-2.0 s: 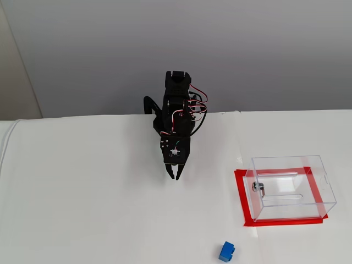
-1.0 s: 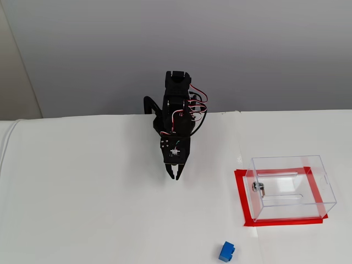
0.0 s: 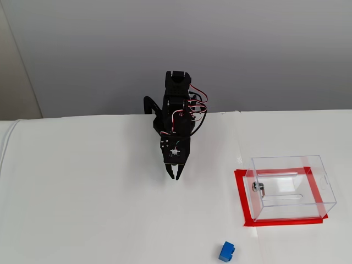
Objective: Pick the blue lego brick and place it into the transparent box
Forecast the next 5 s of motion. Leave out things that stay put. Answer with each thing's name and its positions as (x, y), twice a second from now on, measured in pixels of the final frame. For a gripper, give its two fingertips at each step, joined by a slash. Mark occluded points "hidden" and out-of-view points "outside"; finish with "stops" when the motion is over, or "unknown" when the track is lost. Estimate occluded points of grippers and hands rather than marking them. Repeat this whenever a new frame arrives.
gripper: (176, 178)/(176, 178) (176, 178)/(176, 178) (176, 178)/(176, 178) (176, 178)/(176, 178) (176, 178)/(176, 178) (176, 180)/(176, 180) (176, 175)/(176, 175) (173, 181)/(173, 181) (173, 204)/(173, 204) (198, 218)/(198, 218) (201, 223)/(194, 227)

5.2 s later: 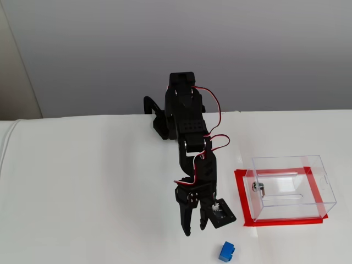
gripper: (202, 228)/(195, 232) (221, 237)/(216, 243) (233, 235)/(224, 248) (245, 238)/(229, 247) (244, 240)/(224, 243) (225, 242)/(206, 244) (228, 247)/(208, 249) (232, 251)/(213, 253) (233, 252)/(215, 254) (233, 252)/(215, 254) (234, 252)/(224, 253)

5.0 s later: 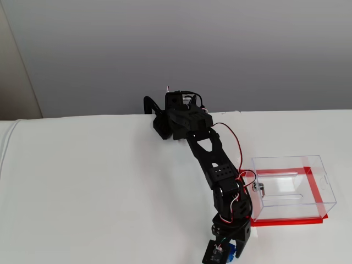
blue lego brick: (228, 252) (230, 253) (233, 255) (234, 257) (252, 245) (276, 213) (300, 177) (314, 164) (316, 165) (316, 164) (305, 176)
gripper: (234, 252)/(224, 253) (234, 252)/(225, 253) (235, 252)/(230, 252) (236, 253)/(231, 253) (255, 241)/(250, 243) (276, 204)/(270, 206) (298, 170)/(293, 173) (321, 151)/(319, 154) (310, 159)/(308, 163) (311, 157)/(310, 161) (312, 158)/(308, 166)

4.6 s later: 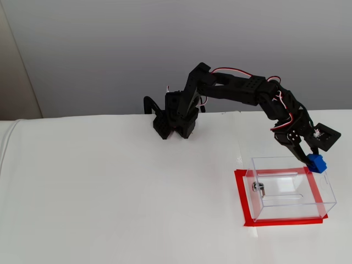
blue lego brick: (317, 163) (302, 179) (293, 188) stops
gripper: (311, 157)/(310, 161) (312, 158)/(308, 166) (312, 158)/(308, 166) (310, 159)/(310, 159) (273, 168)/(273, 169) (221, 167)/(221, 167) (188, 165)/(188, 165) (185, 171)/(185, 171) (181, 174)/(181, 174) stops

